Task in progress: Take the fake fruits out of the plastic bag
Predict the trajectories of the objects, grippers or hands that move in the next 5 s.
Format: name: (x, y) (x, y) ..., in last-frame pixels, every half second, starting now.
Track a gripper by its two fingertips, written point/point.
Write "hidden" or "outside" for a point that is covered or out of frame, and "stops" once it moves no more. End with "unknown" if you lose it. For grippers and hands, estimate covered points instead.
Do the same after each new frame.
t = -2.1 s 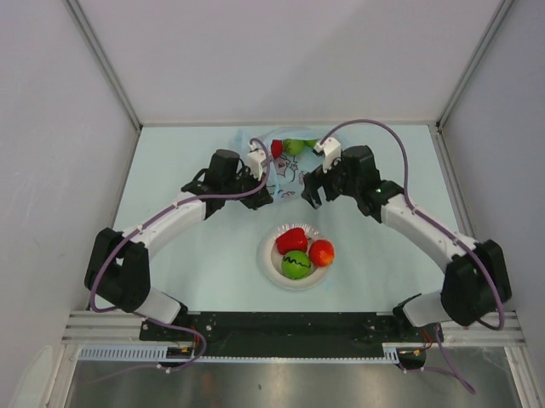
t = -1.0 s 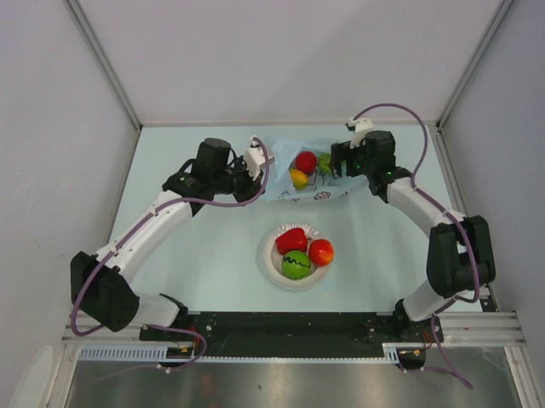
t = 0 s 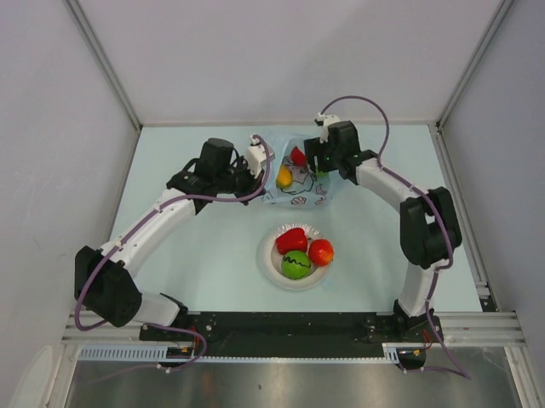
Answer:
yellow-orange mango: (284, 177) (284, 176) (284, 176) (286, 177) (288, 170) (294, 174) (313, 193) (326, 213) (300, 244) (265, 258) hidden
robot's left gripper: (266, 192)/(266, 192) (266, 190)/(266, 190) (265, 190)/(265, 190) (264, 189)/(264, 189) (264, 191)/(264, 191) (273, 182)/(273, 182) (277, 187)/(277, 187) (260, 190)/(260, 190) (257, 196)/(257, 196) (251, 193)/(251, 193) (250, 192)/(250, 192)
robot's right gripper: (305, 166)/(325, 160) (288, 172)/(299, 167) (280, 169)/(298, 162) (271, 176)/(289, 169) (280, 175)/(294, 168) (289, 179)/(304, 170) (313, 205)/(328, 193) (325, 224)/(339, 213) (298, 259)/(306, 242) (270, 267)/(273, 246) (266, 262)/(276, 244)

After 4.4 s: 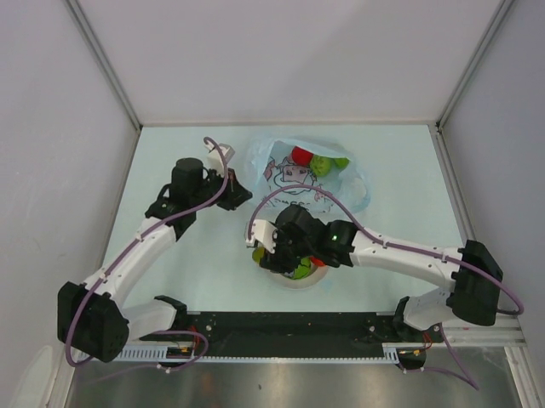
robot's right gripper: (272, 268)/(275, 247) (267, 259)/(277, 241) (263, 266)/(276, 250) (262, 267)/(275, 251) (261, 268)/(275, 251) (256, 267)/(275, 246) (248, 250)/(261, 238) (246, 246)/(254, 239) (249, 246)/(257, 238) (253, 244)/(262, 235) (270, 193)/(283, 182)

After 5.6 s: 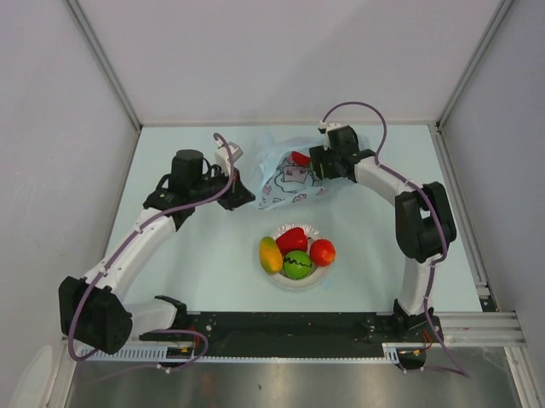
bumpy green round fruit: (319, 165) (319, 159) (320, 152) (321, 176) (321, 200) (320, 218) (316, 224) (317, 228) (318, 232) stops
robot's left gripper: (255, 197)/(255, 197) (255, 202)/(255, 202) (254, 201)/(254, 201) (256, 192)/(256, 192) (255, 186)/(255, 186) (249, 187)/(249, 187) stops
robot's right gripper: (315, 175)/(336, 170) (311, 164)/(332, 160) (307, 155)/(323, 150) (293, 204)/(305, 191) (312, 229)/(323, 214) (311, 228)/(323, 216) (307, 232)/(319, 222) (303, 234)/(318, 222) (297, 232)/(314, 222) (295, 229)/(314, 221) (296, 226)/(314, 218)

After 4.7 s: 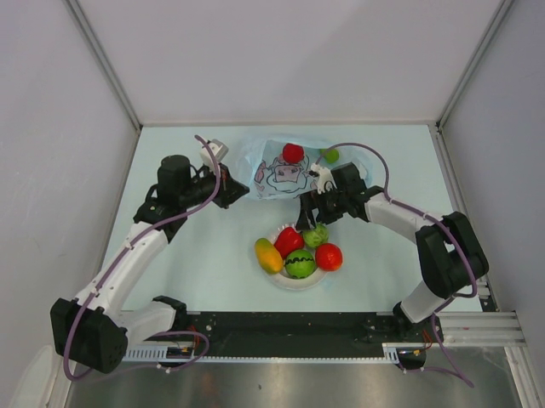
light blue plastic bag: (301, 166) (301, 166) (300, 167) (299, 168) (299, 168) (299, 168) (299, 168) (298, 165) (289, 163) (283, 159) (283, 156)
robot's right gripper: (296, 227)/(315, 220) (294, 227)/(313, 219) (292, 209)/(311, 202) (337, 216)/(340, 213) (347, 257)/(347, 257) (341, 258)/(341, 258) (346, 232)/(346, 232) (300, 171)/(311, 161) (282, 156)/(305, 147) (281, 154)/(302, 146) (277, 159)/(294, 150)

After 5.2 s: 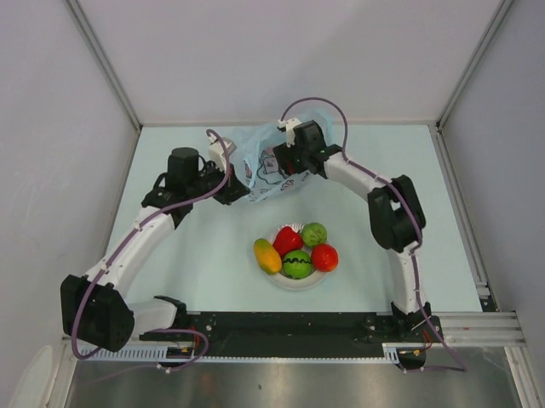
yellow-orange mango: (267, 256) (267, 256) (267, 256) (267, 256) (267, 256) (267, 257) (265, 258) (261, 258) (225, 258) (187, 245) (174, 221)
red apple: (290, 164) (269, 248) (285, 244) (284, 251) (282, 256) (282, 257) (281, 258) (280, 258) (275, 264) stops
red-orange tomato: (324, 258) (324, 258) (324, 258) (324, 258) (325, 258) (328, 259) (330, 260) (330, 260) (330, 260) (335, 263) (381, 285)
robot's left gripper: (249, 190)/(249, 190) (249, 194)/(249, 194) (248, 196)/(248, 196) (247, 196)/(247, 196) (245, 194)/(245, 194) (246, 195)/(246, 195) (246, 195)/(246, 195) (246, 195)/(246, 195) (246, 195)/(246, 195) (230, 194)/(231, 195) (160, 185)/(188, 192)
robot's right gripper: (281, 171)/(298, 162) (268, 261)/(274, 237) (289, 253)/(290, 228) (287, 255)/(280, 231) (287, 259)/(277, 236) (288, 263)/(277, 235) (288, 263)/(277, 236) (289, 262)/(278, 235) (289, 261)/(280, 238) (290, 263)/(283, 242) (291, 229)/(297, 204)

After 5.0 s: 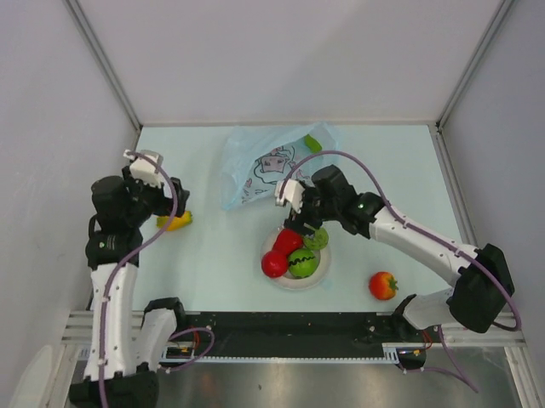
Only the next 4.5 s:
yellow-orange mango: (174, 220) (173, 196) (174, 195) (173, 213) (172, 214) (189, 217) (234, 241) (260, 232) (265, 231) (266, 236)
red-orange tomato: (383, 286) (416, 300) stops
robot's left gripper: (160, 185)/(188, 191) (159, 189)/(181, 196) (176, 186)/(192, 199) (169, 199)/(187, 213) (167, 208)/(183, 218) (186, 215)/(195, 221) (234, 241)/(240, 246) (259, 229)/(266, 232) (264, 230)/(272, 231) (263, 237)/(274, 238)
robot's right gripper: (291, 229)/(297, 204) (320, 201)/(336, 185) (328, 200)/(344, 186) (329, 200)/(346, 186) (330, 201)/(347, 188) (347, 195)/(367, 184) (347, 194)/(366, 184) (352, 193)/(372, 184) stops

